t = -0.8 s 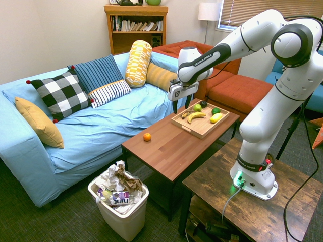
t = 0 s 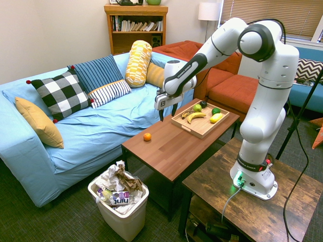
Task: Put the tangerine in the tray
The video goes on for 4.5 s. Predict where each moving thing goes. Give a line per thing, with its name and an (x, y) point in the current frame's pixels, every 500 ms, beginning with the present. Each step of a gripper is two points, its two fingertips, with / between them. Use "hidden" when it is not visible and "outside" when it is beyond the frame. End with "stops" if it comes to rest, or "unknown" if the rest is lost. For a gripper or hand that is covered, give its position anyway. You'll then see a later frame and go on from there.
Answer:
small orange tangerine: (147, 137) (147, 137) (147, 137) (147, 137) (148, 137) (149, 132) (167, 118) (190, 115) (198, 123) (198, 124)
robot gripper: (162, 121)/(173, 116) (155, 128)/(165, 123) (147, 135)/(158, 129) (144, 140)/(154, 134) (145, 140)/(154, 136) (147, 135)/(153, 132) (164, 121)/(170, 119) (187, 117)/(193, 116) (195, 125)/(202, 124) (195, 127)/(202, 126)

